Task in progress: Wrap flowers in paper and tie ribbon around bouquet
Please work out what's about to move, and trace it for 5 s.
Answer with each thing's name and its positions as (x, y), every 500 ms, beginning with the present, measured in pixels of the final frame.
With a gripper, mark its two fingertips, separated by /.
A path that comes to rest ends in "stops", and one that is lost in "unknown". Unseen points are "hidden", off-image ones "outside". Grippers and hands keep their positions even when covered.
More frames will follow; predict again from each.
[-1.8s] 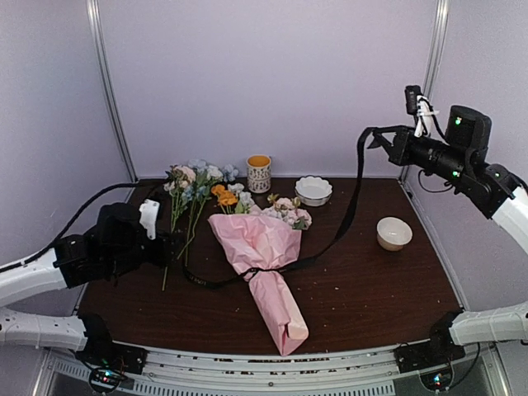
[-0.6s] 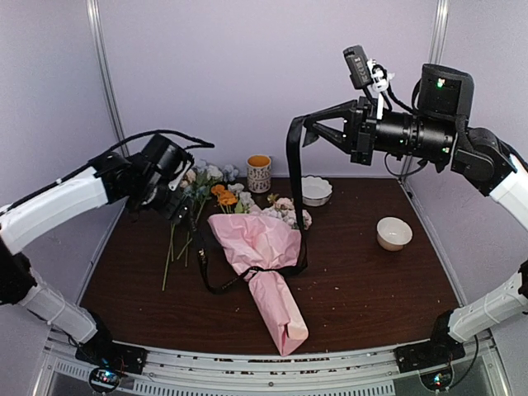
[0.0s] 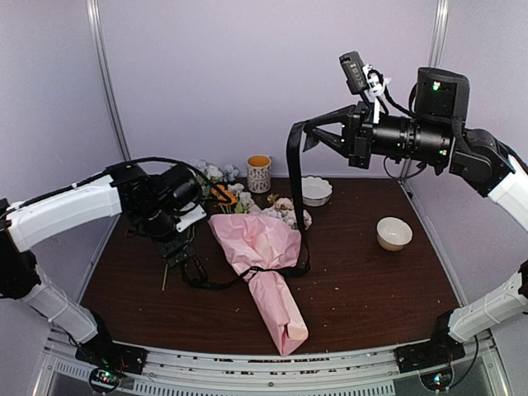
black ribbon: (274, 238) (274, 243) (276, 256) (275, 261) (274, 274) (273, 288) (271, 290) (270, 290) (270, 290) (270, 290) (267, 286)
robot's left gripper: (167, 234)/(187, 263) (222, 224)/(230, 253) (197, 271)/(205, 303) (221, 275)/(224, 308) (211, 253)/(222, 282) (206, 245)/(219, 272) (205, 244)/(218, 271) (195, 221)/(201, 255) (183, 200)/(202, 223) (240, 230)/(253, 248) (272, 229)/(285, 243)
robot's right gripper: (304, 126)/(304, 126) (298, 142)/(298, 142) (295, 152)/(295, 152) (297, 164)/(297, 164) (329, 225)/(335, 223) (241, 271)/(253, 255) (219, 274)/(223, 271) (218, 259)/(218, 258) (238, 284)/(263, 256) (319, 303)/(349, 291) (323, 302)/(323, 301)

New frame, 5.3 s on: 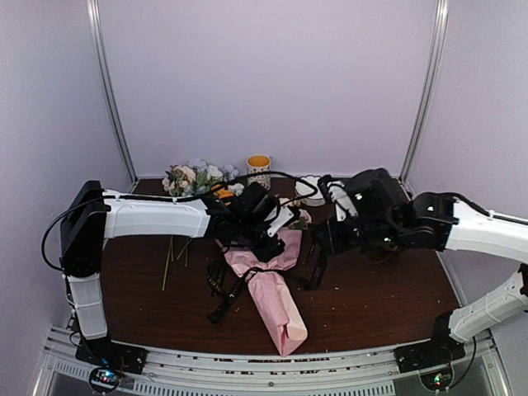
pink paper-wrapped bouquet: (263, 257) (261, 257) (257, 257) (265, 264) (271, 264) (269, 264) (261, 261) (252, 258) (257, 254) stops
black ribbon: (262, 279) (252, 263) (248, 262) (252, 258) (253, 263) (248, 268) (236, 272) stops
robot's left gripper: (271, 239)/(282, 252) (258, 252)/(267, 264) (252, 250)/(263, 262) (245, 199)/(259, 225) (274, 227)/(281, 257) (271, 222)/(271, 222) (257, 210)/(257, 210) (262, 202)/(262, 202) (264, 205)/(264, 205) (266, 208)/(268, 210) (235, 259)/(252, 280)
robot's right gripper: (312, 234)/(313, 234) (293, 180)/(294, 180) (268, 188)/(268, 188) (267, 168)/(267, 168) (266, 162)/(266, 161) (274, 227)/(292, 213) (284, 318)/(292, 306) (241, 305)/(251, 291) (257, 234)/(271, 228) (251, 232)/(252, 232) (253, 235)/(253, 235)

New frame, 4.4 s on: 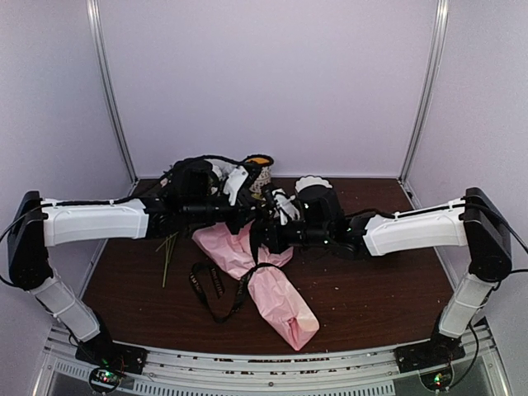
pink paper-wrapped bouquet: (257, 254) (257, 254) (257, 254) (257, 254) (256, 261) stops
black ribbon: (237, 269) (237, 269) (237, 270) (237, 270) (239, 277) (247, 276) (261, 268) (265, 266) (267, 268) stops
robot's left gripper: (267, 209)/(267, 209) (237, 241)/(255, 262) (216, 302)/(234, 322) (205, 310)/(205, 310) (173, 295)/(173, 295) (179, 270)/(179, 270) (224, 240)/(225, 240) (236, 236)/(236, 236) (239, 242)/(239, 243) (242, 242)/(242, 242) (237, 247)/(250, 262)
robot's right gripper: (251, 233)/(252, 232) (253, 235)/(253, 235) (253, 236)/(254, 236) (260, 230)/(260, 230) (302, 263)/(302, 263) (313, 256)/(324, 258) (299, 236)/(312, 232) (248, 255)/(257, 246) (244, 242)/(253, 235) (245, 244)/(249, 241) (251, 243)/(251, 243)

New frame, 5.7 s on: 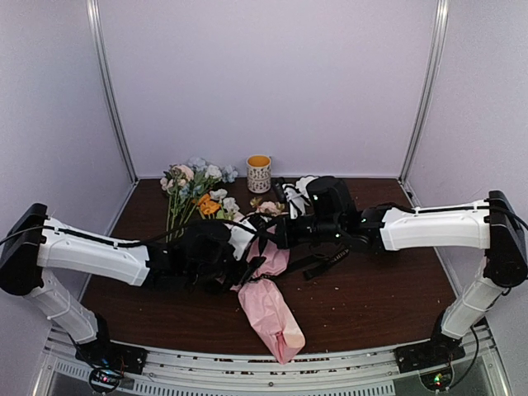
black ribbon: (272, 267) (272, 268) (272, 269) (272, 269) (274, 269) (271, 270) (248, 269) (233, 273) (233, 292) stops
robot's left gripper: (248, 243)/(264, 259) (260, 248)/(260, 248) (258, 252)/(258, 252) (258, 254)/(258, 254) (258, 255)/(258, 255) (258, 257)/(258, 257) (259, 269)/(260, 269) (258, 270)/(258, 270) stops
robot's right gripper: (259, 232)/(259, 232) (262, 232)/(264, 232) (333, 236)/(352, 233) (331, 255)/(353, 249) (335, 260)/(339, 259) (347, 242)/(347, 242) (191, 185)/(191, 185) (179, 224)/(205, 210) (261, 214)/(280, 207) (257, 260)/(271, 256) (254, 258)/(255, 258)

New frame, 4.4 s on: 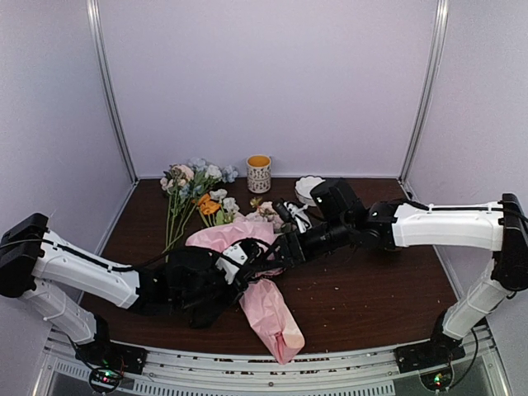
black ribbon: (233, 292) (233, 292) (233, 292) (232, 291) (231, 288) (234, 270) (260, 267) (262, 272) stops
robot's left gripper: (256, 266)/(256, 267) (255, 268)/(255, 268) (238, 254)/(259, 278) (187, 300)/(207, 308) (192, 310)/(192, 310) (172, 247)/(172, 247) (303, 258)/(303, 258) (371, 287)/(368, 302) (340, 261)/(338, 297) (238, 234)/(253, 257) (254, 239)/(262, 250)
robot's right gripper: (262, 261)/(277, 257) (252, 259)/(257, 258) (260, 258)/(261, 258) (261, 255)/(261, 255) (263, 254)/(263, 254) (264, 246)/(264, 246) (259, 228)/(260, 228) (262, 229)/(262, 229) (261, 230)/(261, 230) (259, 233)/(259, 233) (252, 236)/(253, 236)

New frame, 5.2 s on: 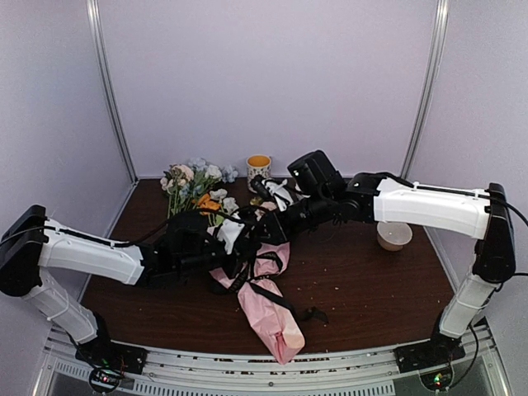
robot's left gripper: (259, 245)/(259, 245) (254, 249)/(254, 249) (251, 252)/(251, 252) (249, 252)/(249, 253) (246, 248)/(246, 248) (244, 251)/(244, 251) stops
robot's right gripper: (252, 237)/(259, 233) (271, 254)/(281, 249) (274, 258)/(280, 255) (268, 260)/(268, 260) (252, 286)/(253, 285) (268, 265)/(276, 260) (258, 279)/(261, 277) (247, 283)/(251, 280) (241, 287)/(248, 282) (247, 283)/(247, 282) (247, 272)/(247, 272)

